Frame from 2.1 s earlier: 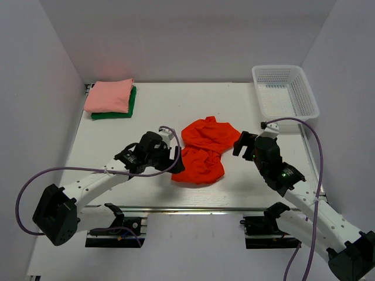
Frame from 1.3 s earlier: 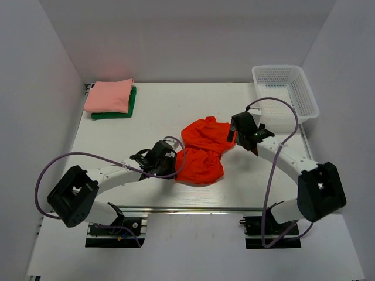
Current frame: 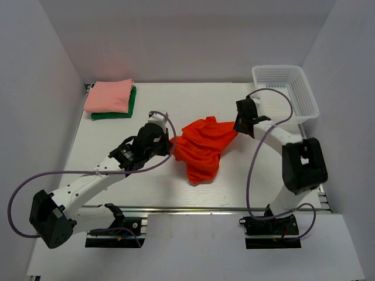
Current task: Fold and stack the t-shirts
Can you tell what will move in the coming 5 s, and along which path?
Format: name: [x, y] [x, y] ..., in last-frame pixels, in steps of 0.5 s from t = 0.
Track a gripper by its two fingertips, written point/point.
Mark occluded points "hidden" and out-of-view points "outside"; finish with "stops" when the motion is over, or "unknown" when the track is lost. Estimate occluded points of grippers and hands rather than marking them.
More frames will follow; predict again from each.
red t-shirt: [203, 146] [201, 132] [202, 122] [206, 145] [203, 165] [195, 160] [195, 160] [195, 158] [203, 150] [208, 148] [207, 148]
robot's left gripper: [170, 143]/[170, 143] [135, 106]/[135, 106] [107, 92]/[107, 92] [109, 88]/[109, 88] [141, 119]/[141, 119] [128, 122]/[147, 120] [153, 118]/[172, 121] [156, 141]/[173, 142] [167, 163]/[184, 166] [145, 168]/[164, 167] [142, 186]/[156, 183]
robot's right gripper: [240, 127]/[240, 127] [284, 92]/[284, 92] [337, 70]/[337, 70] [334, 72]/[334, 72] [247, 92]/[247, 92] [224, 93]/[242, 93] [220, 160]/[237, 161] [220, 166]/[236, 169] [223, 121]/[239, 125] [222, 122]/[240, 121] [227, 168]/[243, 169]

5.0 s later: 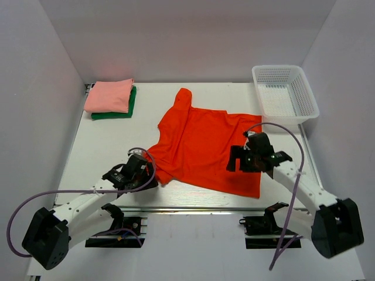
red t-shirt: [207, 148] [207, 148] [209, 140] [209, 142] [206, 147] [204, 148] [204, 148] [204, 148] [204, 148] [204, 147] [204, 141]
robot's left gripper: [142, 186]/[157, 183] [147, 176]/[147, 176] [132, 151]/[132, 151] [161, 162]/[161, 162] [144, 199]/[163, 198] [154, 143]/[173, 143] [148, 130]/[161, 128] [163, 123]/[168, 123] [159, 127]/[167, 128] [166, 121]/[166, 122] [158, 108]/[158, 108]
robot's right gripper: [227, 168]/[244, 168] [228, 173]/[244, 176] [228, 167]/[244, 173] [232, 163]/[247, 170] [239, 165]/[255, 172] [243, 153]/[260, 158] [244, 155]/[261, 160] [245, 157]/[263, 162] [246, 157]/[264, 162] [247, 157]/[264, 162] [247, 162]/[264, 168]

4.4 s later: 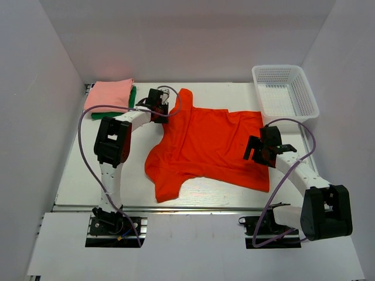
red t-shirt: [204, 148] [204, 142] [203, 135] [203, 132] [203, 132] [203, 132] [203, 132] [204, 134] [201, 139] stops
robot's left gripper: [164, 121]/[168, 122] [159, 113]/[159, 113] [143, 98]/[160, 97] [130, 123]/[149, 119] [126, 158]/[144, 151] [135, 150]/[147, 145] [148, 148]/[148, 148] [138, 138]/[138, 138] [126, 160]/[144, 155] [141, 170]/[158, 165] [153, 185]/[160, 184]
robot's right gripper: [246, 157]/[264, 162] [247, 163]/[264, 168] [246, 160]/[264, 165] [240, 156]/[257, 160] [185, 168]/[198, 160] [164, 166]/[176, 161] [165, 163]/[166, 163] [176, 163]/[176, 163] [182, 183]/[195, 180] [193, 165]/[210, 163] [208, 154]/[225, 155]

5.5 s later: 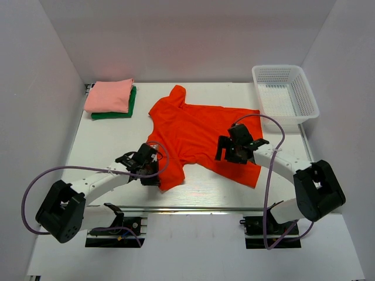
red t-shirt: [201, 139] [198, 153] [195, 158] [194, 155] [194, 148] [195, 134] [196, 132] [197, 131] [198, 130] [199, 128] [196, 146]
robot's left gripper: [159, 184]/[159, 184] [145, 214]/[146, 214] [147, 172]/[168, 170] [156, 142]/[175, 141] [155, 122]/[172, 121] [156, 105]/[172, 103] [142, 123]/[161, 119] [136, 185]/[154, 178] [151, 181]/[154, 179] [155, 178]/[155, 178] [146, 200]/[146, 200]
robot's right gripper: [216, 158]/[233, 161] [219, 160]/[235, 163] [219, 150]/[236, 152] [220, 136]/[236, 138] [223, 127]/[239, 130] [225, 115]/[241, 116] [227, 122]/[245, 124] [239, 158]/[255, 164] [242, 162]/[258, 170] [248, 164]/[248, 164] [252, 183]/[252, 183]

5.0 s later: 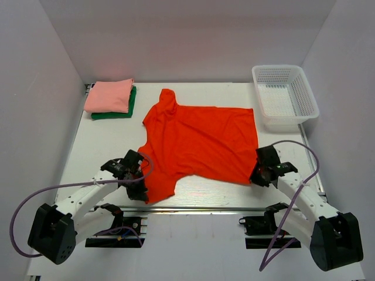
red t-shirt: [196, 146] [196, 142] [197, 139] [195, 134] [197, 102] [185, 118] [183, 151] [188, 159] [188, 158] [188, 157] [187, 163]
robot's left gripper: [147, 199]/[147, 199] [150, 192]/[150, 192] [162, 154]/[162, 154] [155, 117]/[155, 117] [118, 67]/[118, 67] [44, 61]/[44, 61] [99, 64]/[99, 64] [156, 104]/[156, 104] [157, 92]/[157, 92] [152, 105]/[152, 105] [144, 131]/[144, 131]
robot's right gripper: [252, 180]/[252, 180] [253, 182]/[253, 182] [252, 163]/[252, 163] [255, 135]/[255, 135] [283, 79]/[283, 79] [334, 80]/[334, 80] [289, 100]/[289, 100] [254, 130]/[254, 130] [250, 115]/[250, 115] [253, 115]/[253, 115] [258, 130]/[258, 130]

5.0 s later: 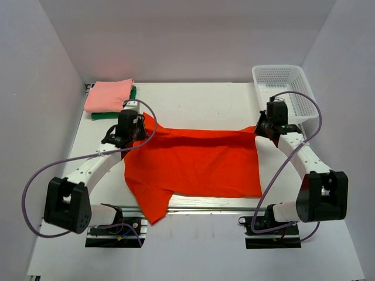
red t-shirt: [187, 163] [187, 168] [187, 168] [187, 167] [185, 157] [183, 147] stops
white plastic basket: [285, 95] [285, 95] [285, 95] [285, 95] [285, 95] [283, 95] [276, 101] [275, 102] [275, 102] [275, 99] [278, 95]
robot's left gripper: [144, 131]/[144, 131] [145, 166]/[146, 166] [135, 155]/[153, 149] [145, 141]/[163, 136] [142, 127]/[158, 121] [145, 116]/[161, 112] [134, 126]/[151, 120] [132, 173]/[150, 166] [136, 186]/[153, 178] [135, 189]/[153, 181] [135, 189]/[152, 181]
robot's right gripper: [258, 130]/[258, 130] [255, 153]/[259, 155] [249, 146]/[266, 152] [236, 142]/[252, 147] [239, 131]/[254, 137] [236, 126]/[251, 132] [232, 124]/[248, 127] [233, 146]/[249, 150] [237, 141]/[254, 145] [248, 126]/[265, 131] [255, 121]/[272, 125]

